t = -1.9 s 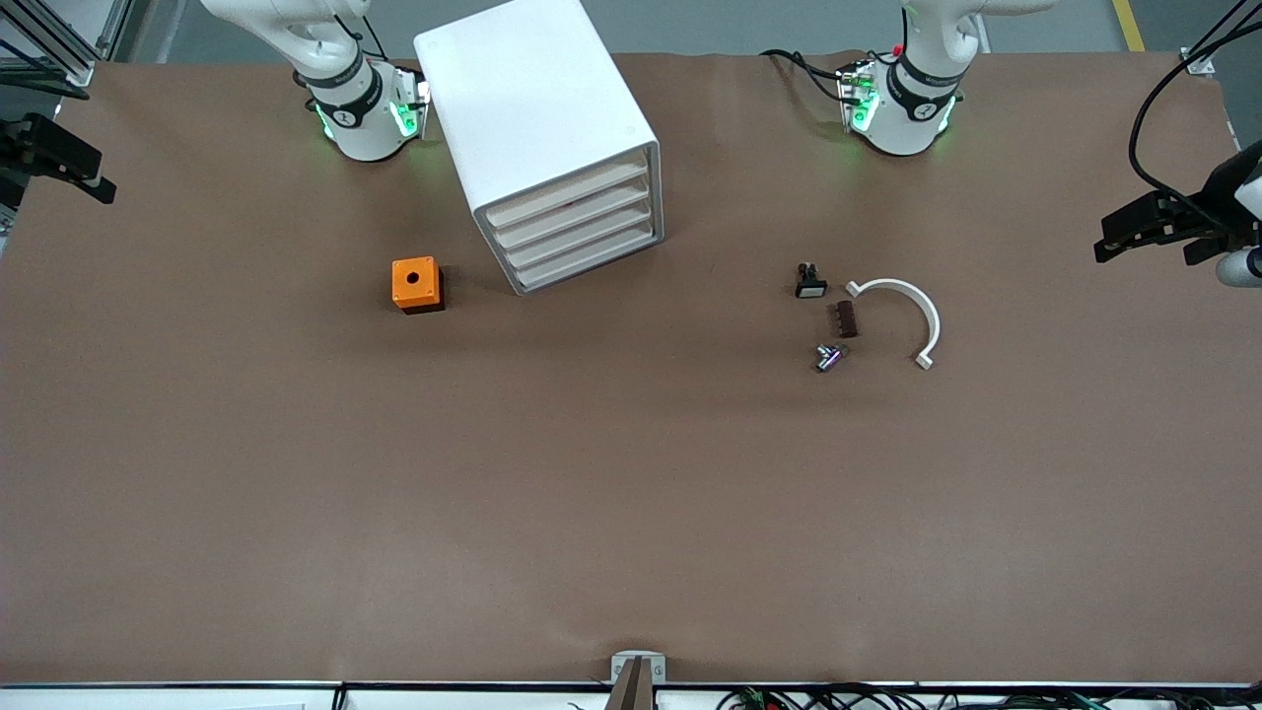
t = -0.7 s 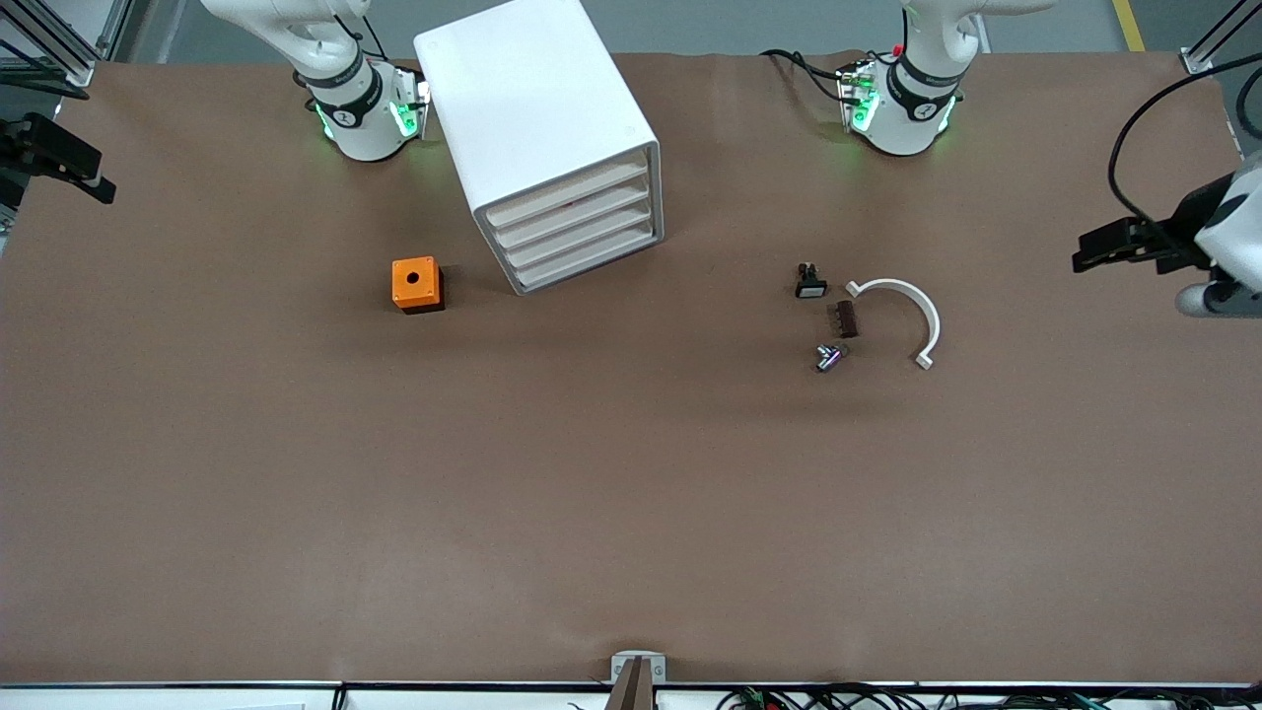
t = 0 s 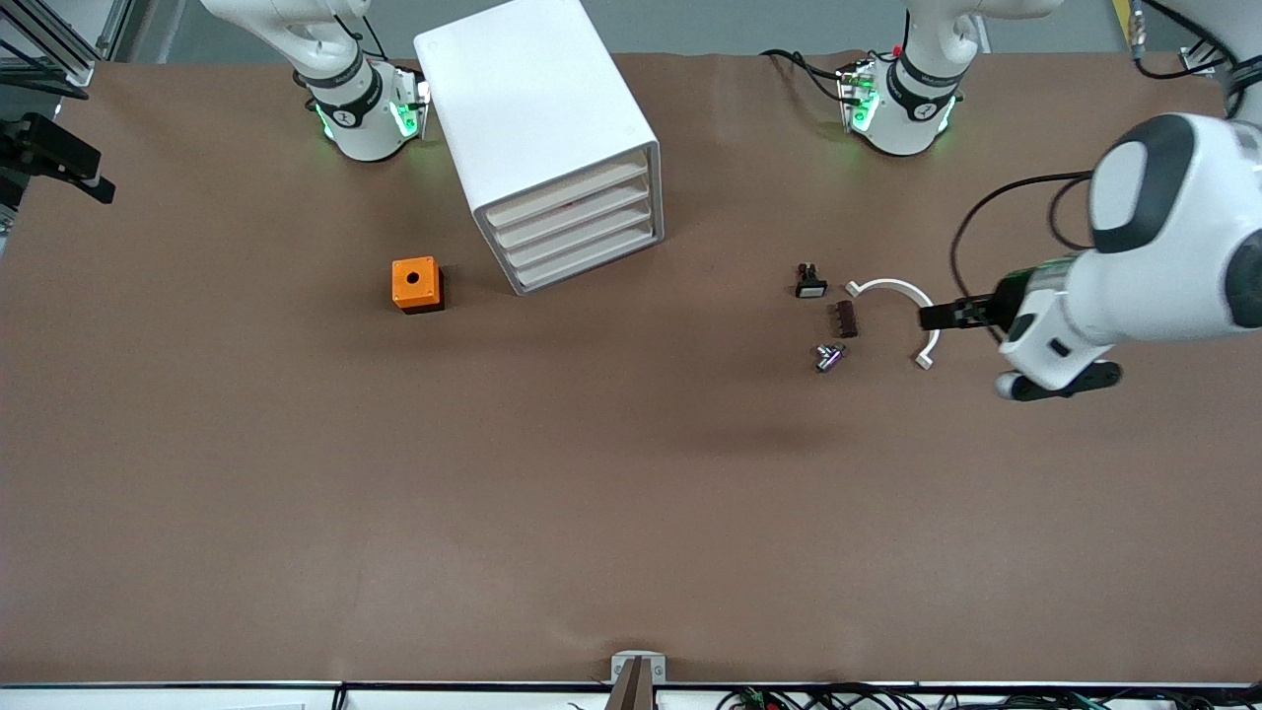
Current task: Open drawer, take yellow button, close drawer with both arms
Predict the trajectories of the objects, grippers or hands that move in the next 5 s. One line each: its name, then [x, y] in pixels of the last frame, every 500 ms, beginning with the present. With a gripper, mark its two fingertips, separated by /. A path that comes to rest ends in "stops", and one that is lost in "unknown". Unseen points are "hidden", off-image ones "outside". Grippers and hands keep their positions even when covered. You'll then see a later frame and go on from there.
robot's left gripper: [926, 319]/[988, 309] [812, 331]/[863, 294] [743, 332]/[770, 274] [697, 318]/[706, 262] [657, 239]/[668, 190] [650, 218]/[655, 194] [639, 204]/[643, 181] [622, 184]/[626, 162] [617, 164]/[619, 147] [620, 153]/[620, 150] [625, 164]/[626, 160]

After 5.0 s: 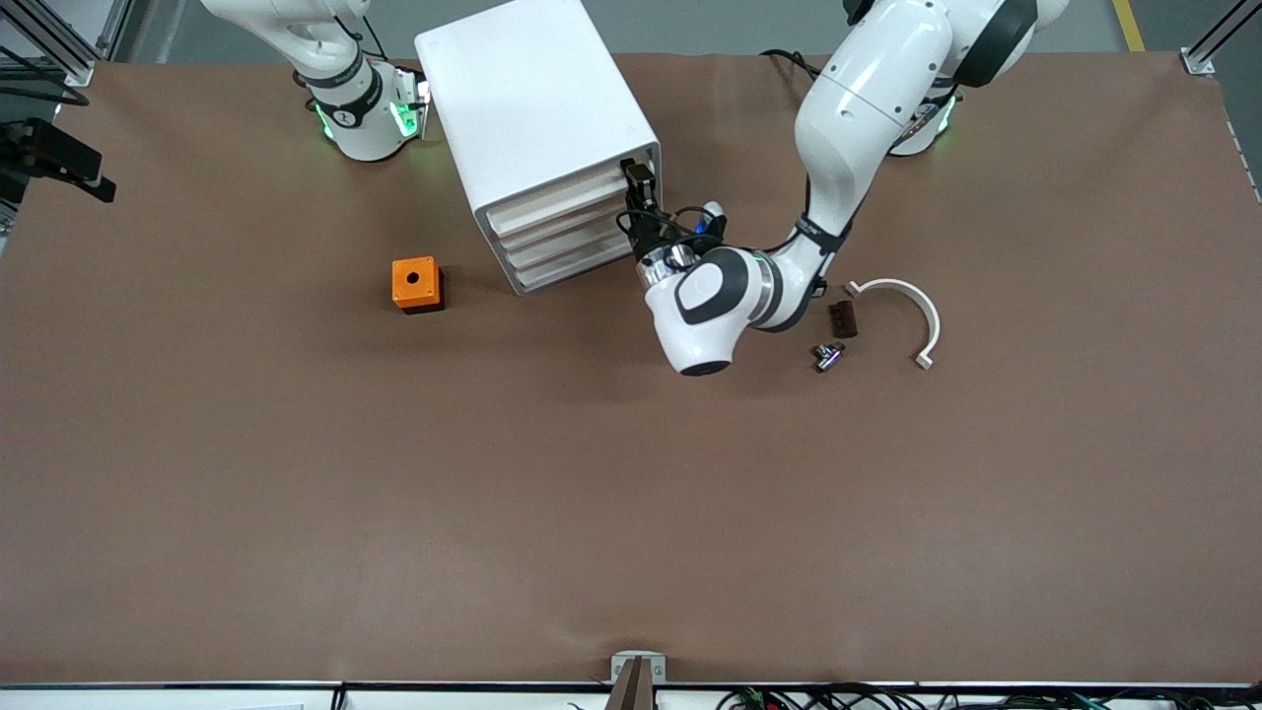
white drawer: [544, 138] [567, 186] [575, 203] [579, 213] [584, 224] stops
yellow push button with black body: hidden [593, 188] [600, 205] [605, 215] [609, 226] stops
robot's left gripper: [625, 163]/[625, 159] [645, 203]/[645, 199] [653, 223]/[654, 220] [665, 242]/[665, 239] [671, 271]/[672, 254] [683, 305]/[695, 261] [693, 321]/[724, 270] [726, 334]/[771, 294] [756, 376]/[804, 339] [756, 394]/[807, 359] [740, 406]/[794, 373]
robot's right gripper: [25, 195]/[110, 194] [25, 197]/[110, 196] [63, 203]/[148, 203] [90, 237]/[179, 238] [182, 218]/[254, 236] [332, 165]/[390, 204] [504, 144]/[553, 189] [561, 184]/[607, 228] [593, 206]/[634, 249] [595, 220]/[636, 261] [598, 222]/[638, 264]

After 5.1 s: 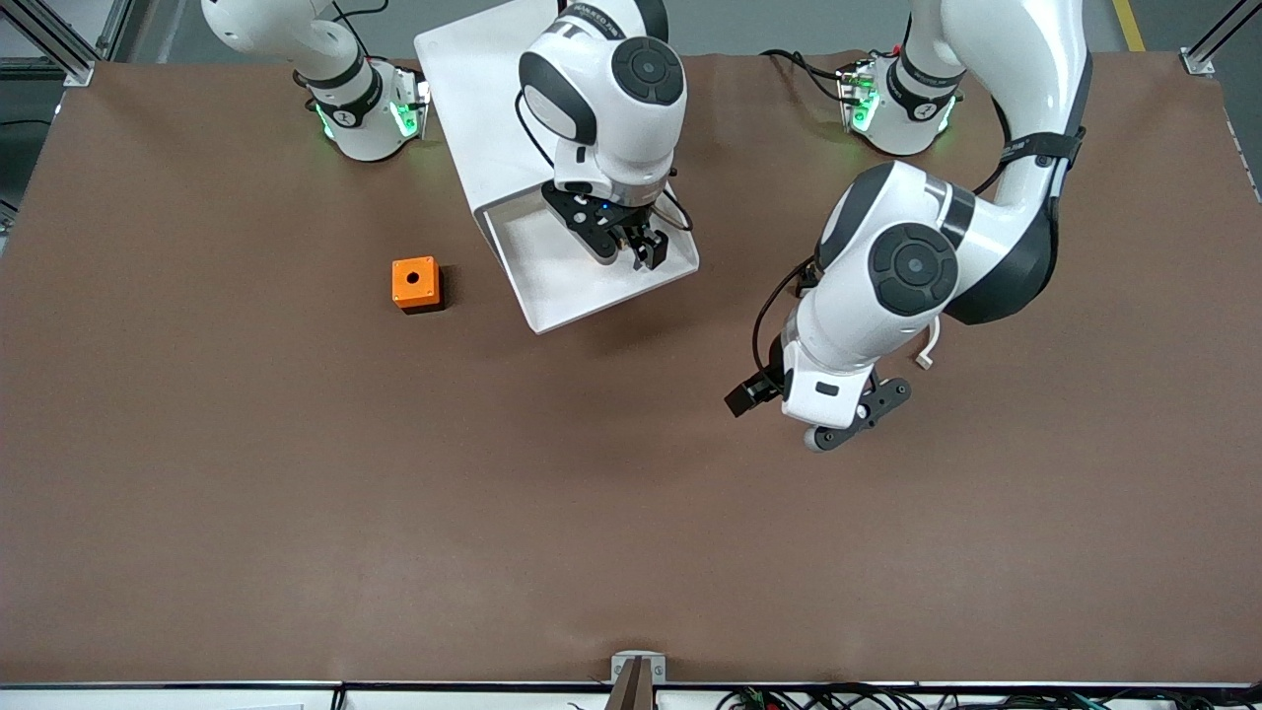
white drawer: [588, 233] [588, 233] [588, 233] [588, 233] [585, 228] [581, 220] [577, 211] [567, 190] [555, 163] [546, 143] [543, 135]
yellow push button with black body: [613, 235] [613, 235] [612, 249] [463, 308] [358, 350] [284, 379] [211, 408] stops
robot's left gripper: [740, 405]/[793, 372] [726, 402]/[777, 367] [711, 391]/[763, 359] [692, 373]/[745, 343] [656, 346]/[710, 319] [625, 320]/[678, 296] [602, 298]/[654, 274] [582, 280]/[631, 254] [561, 259]/[610, 232] [543, 238]/[591, 211] [538, 232]/[584, 203]
robot's right gripper: [598, 222]/[638, 264] [607, 236]/[627, 257] [606, 245]/[623, 264] [485, 293]/[509, 308] [314, 364]/[340, 373] [220, 407]/[244, 410] [191, 416]/[215, 418] [193, 412]/[215, 413] [201, 415]/[223, 414] [185, 420]/[226, 417] [158, 420]/[212, 416]

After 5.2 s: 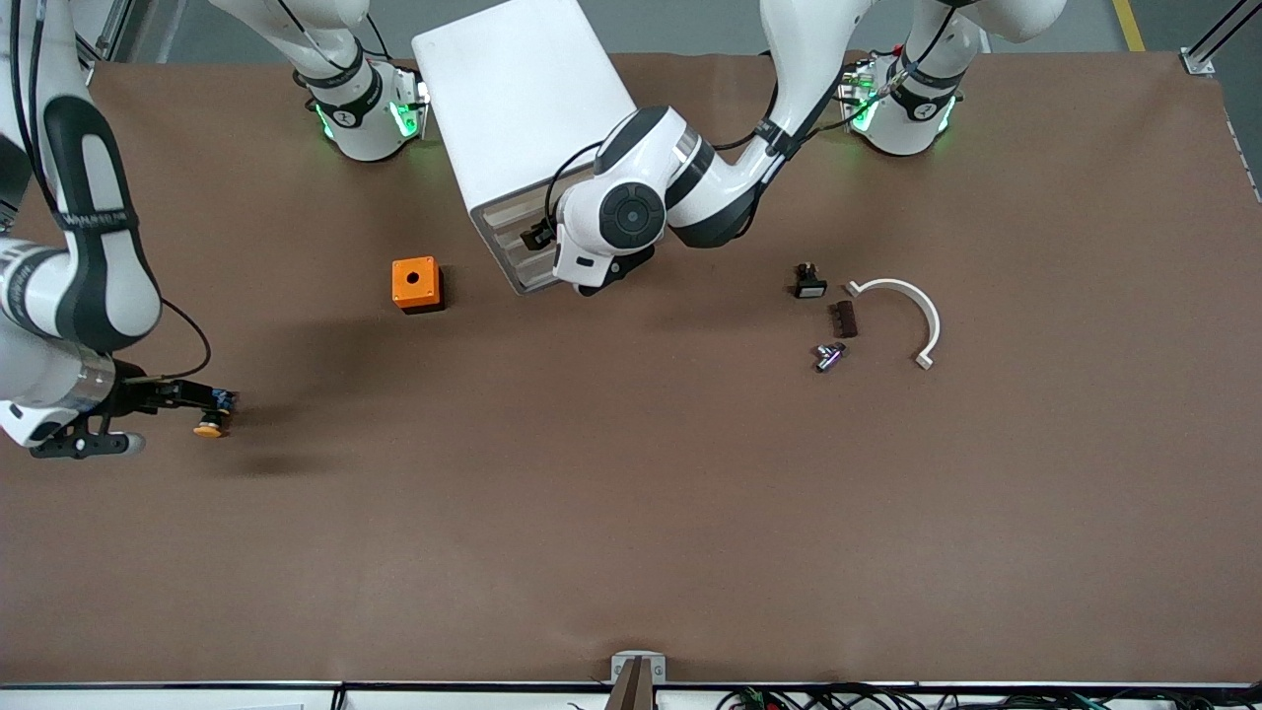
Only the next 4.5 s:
robot's left gripper: [536, 230]/[582, 201] [535, 230]/[581, 201] [567, 287]/[614, 255] [687, 336]/[743, 312] [874, 310]/[937, 298] [1017, 285]/[1083, 279] [1063, 332]/[1135, 322] [1116, 305]/[1195, 295] [1117, 283]/[1198, 274] [1116, 275]/[1197, 266]
robot's right gripper: [153, 406]/[209, 403] [99, 322]/[165, 325] [78, 300]/[145, 304] [90, 306]/[161, 307] [38, 272]/[117, 276] [42, 236]/[120, 239] [39, 202]/[122, 202] [48, 180]/[128, 180] [52, 172]/[130, 173] [49, 182]/[127, 183]

